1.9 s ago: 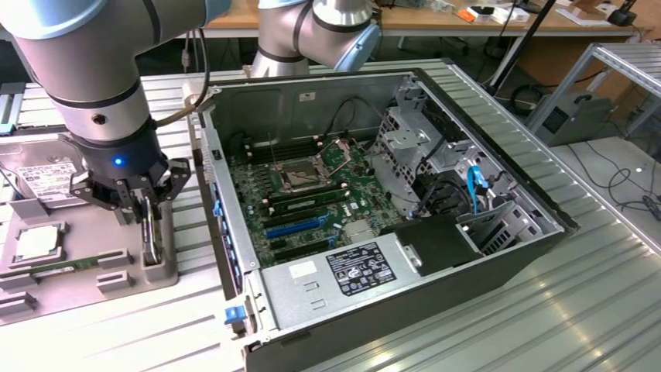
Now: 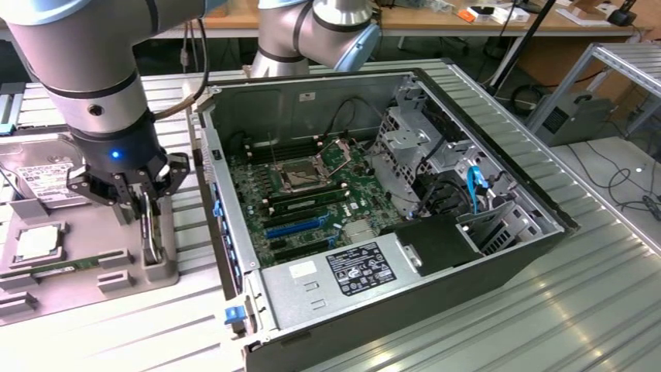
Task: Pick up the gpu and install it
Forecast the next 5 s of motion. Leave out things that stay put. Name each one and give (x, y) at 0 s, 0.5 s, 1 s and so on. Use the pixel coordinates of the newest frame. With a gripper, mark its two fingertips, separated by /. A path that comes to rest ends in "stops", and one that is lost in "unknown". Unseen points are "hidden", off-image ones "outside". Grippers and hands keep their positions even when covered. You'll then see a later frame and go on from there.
graphics card: (151, 228) (150, 227) (150, 226) (149, 224) (147, 221) (147, 217) (146, 214) (145, 211) stops
gripper: (156, 209)/(142, 212) (155, 208)/(141, 210) (155, 207)/(141, 209) (154, 205)/(140, 207) (153, 202)/(139, 204) (152, 199)/(138, 201) (151, 196)/(137, 198) (150, 193)/(136, 195) (150, 191)/(135, 194) stops

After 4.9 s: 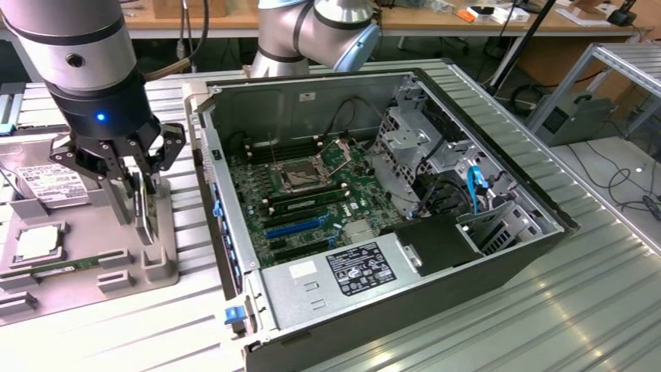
graphics card: (144, 207) (143, 206) (142, 205) (142, 203) (142, 203) (140, 201) (140, 200) (140, 198) (139, 197) (138, 195) (137, 192)
gripper: (149, 188)/(134, 190) (148, 187)/(133, 189) (148, 185)/(133, 188) (147, 184)/(132, 186) (147, 183)/(132, 185) (147, 182)/(131, 184) (146, 180)/(131, 183) (146, 178)/(130, 181) (145, 176)/(129, 179) (144, 173)/(128, 176) (143, 170)/(127, 172)

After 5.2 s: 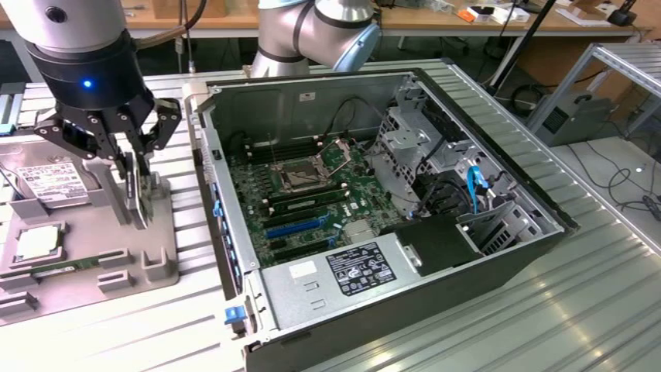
graphics card: (136, 191) (136, 190) (135, 189) (134, 187) (133, 186) (132, 183) (130, 181) (129, 178) (128, 175) (126, 172) (125, 169)
gripper: (143, 169)/(127, 172) (142, 166)/(126, 169) (139, 165)/(123, 167) (137, 166)/(121, 168) (137, 165)/(121, 167) (136, 162)/(120, 164) (135, 159)/(118, 161) (134, 157)/(118, 159) (133, 154)/(116, 156) (132, 151)/(115, 153) (131, 149)/(114, 150)

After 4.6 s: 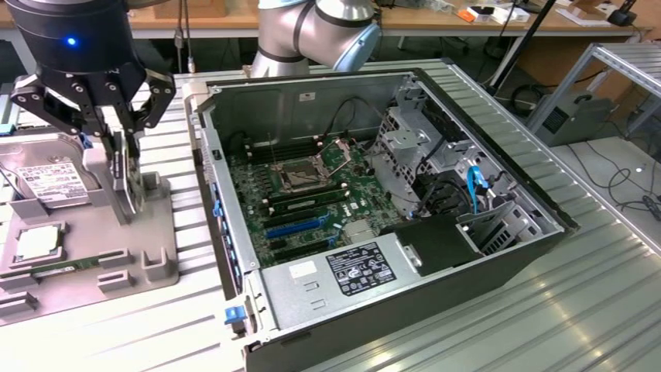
graphics card: (126, 172) (125, 169) (124, 166) (122, 163) (121, 159) (120, 156) (119, 153) (117, 150) (116, 147) (116, 145) (114, 141)
gripper: (132, 150)/(115, 152) (131, 148)/(114, 150) (130, 145)/(112, 147) (129, 141)/(111, 142) (128, 138)/(110, 139) (127, 135)/(109, 137) (126, 131)/(107, 133) (125, 129)/(106, 130) (124, 125)/(105, 127) (123, 123)/(104, 125) (122, 120)/(103, 122)

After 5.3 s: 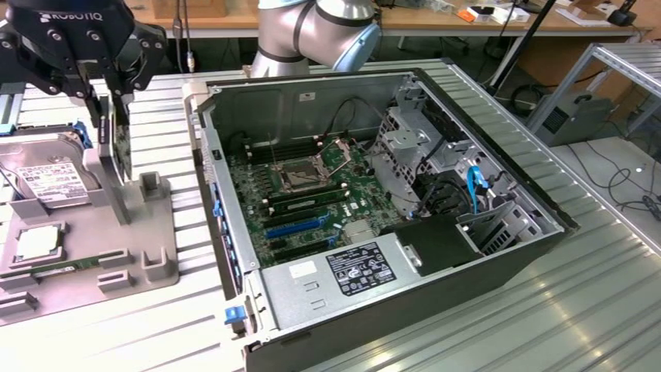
graphics card: (113, 138) (111, 135) (109, 131) (108, 127) (107, 125) (106, 124) (106, 123) (111, 123) (116, 123) (121, 122) (126, 122)
gripper: (121, 118)/(102, 120) (120, 115)/(100, 116) (118, 110)/(98, 111) (117, 106)/(97, 107) (116, 103)/(96, 104) (115, 101)/(95, 102) (115, 101)/(95, 102) (121, 100)/(101, 101) (125, 100)/(105, 101) (130, 99)/(110, 100) (134, 99)/(114, 100)

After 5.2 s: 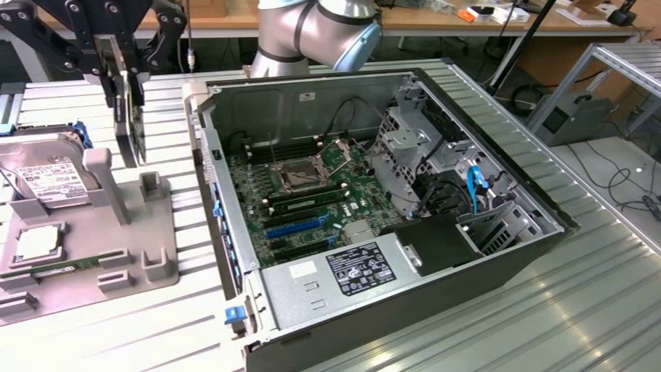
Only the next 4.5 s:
graphics card: (128, 122) (134, 121) (141, 120) (148, 120) (153, 119) (159, 118) (166, 118) (173, 117) (181, 116) (189, 116)
gripper: (136, 99)/(116, 100) (142, 98)/(123, 99) (148, 98)/(129, 99) (155, 97)/(136, 98) (159, 97)/(141, 98) (165, 96)/(147, 97) (171, 96)/(152, 97) (180, 95)/(162, 96) (188, 94)/(170, 95) (193, 94)/(176, 95)

